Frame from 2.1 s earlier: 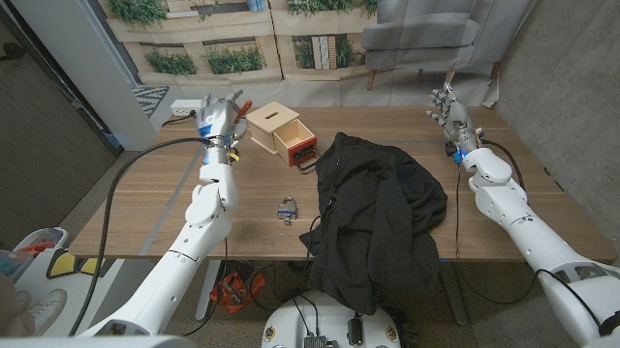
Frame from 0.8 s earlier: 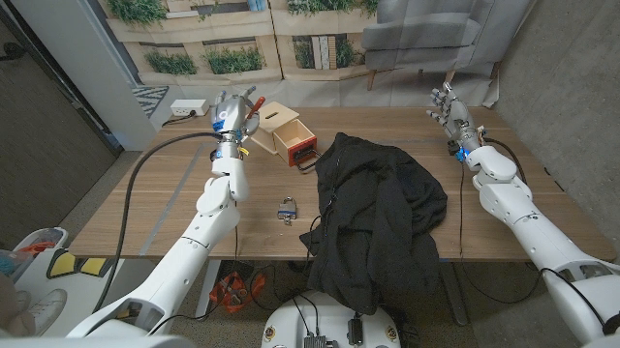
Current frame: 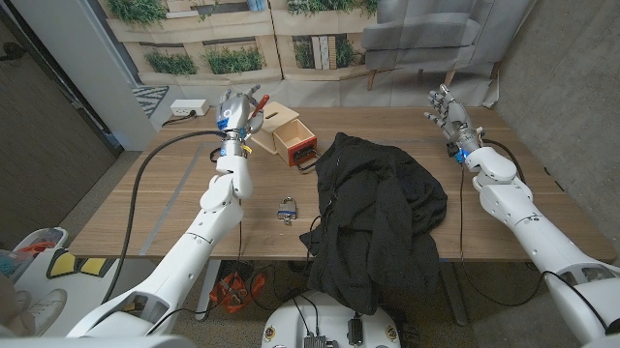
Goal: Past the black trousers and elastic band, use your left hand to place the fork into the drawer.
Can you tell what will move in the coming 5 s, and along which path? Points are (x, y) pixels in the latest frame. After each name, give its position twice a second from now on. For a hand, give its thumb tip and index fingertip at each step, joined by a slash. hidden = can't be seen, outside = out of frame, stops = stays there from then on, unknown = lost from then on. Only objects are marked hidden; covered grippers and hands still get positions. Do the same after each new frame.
red-handled fork: (257, 110) (261, 110) (262, 111) (265, 110) (269, 109) (274, 107) (279, 106) (285, 104) (288, 102) (291, 100) (295, 100)
left robot hand: (262, 112)/(260, 86) (264, 112)/(263, 86) (266, 113)/(264, 88) (270, 112)/(268, 87) (274, 110)/(272, 85) (278, 109)/(277, 84) (283, 107)/(282, 82) (288, 105)/(288, 80) (292, 103)/(292, 78) (294, 101)/(294, 76) (299, 101)/(299, 77)

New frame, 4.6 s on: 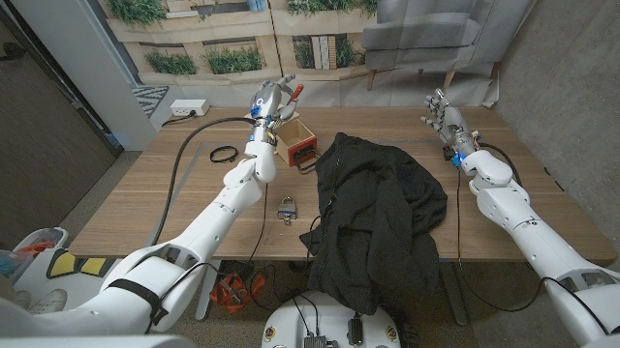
red-handled fork: (292, 100) (296, 100) (301, 101) (304, 103) (305, 106) (303, 110) (301, 114) (298, 118) (298, 120) (298, 121) (299, 125)
left robot hand: (294, 101)/(294, 75) (300, 101)/(301, 78) (305, 102)/(307, 80) (308, 104)/(311, 82) (309, 107)/(311, 85) (308, 111)/(310, 89) (305, 115)/(309, 93) (303, 119)/(307, 97) (303, 121)/(307, 99) (302, 123)/(307, 101) (303, 127)/(309, 105)

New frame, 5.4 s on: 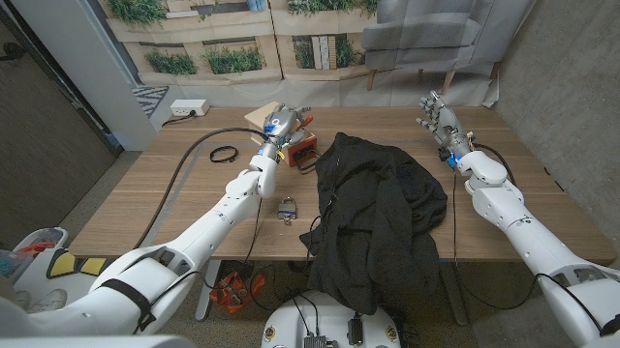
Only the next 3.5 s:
left robot hand: (304, 130)/(311, 108) (305, 132)/(312, 111) (305, 134)/(311, 114) (301, 133)/(307, 111) (298, 129)/(301, 107) (296, 125)/(296, 102) (292, 119)/(287, 98) (288, 114)/(279, 96)

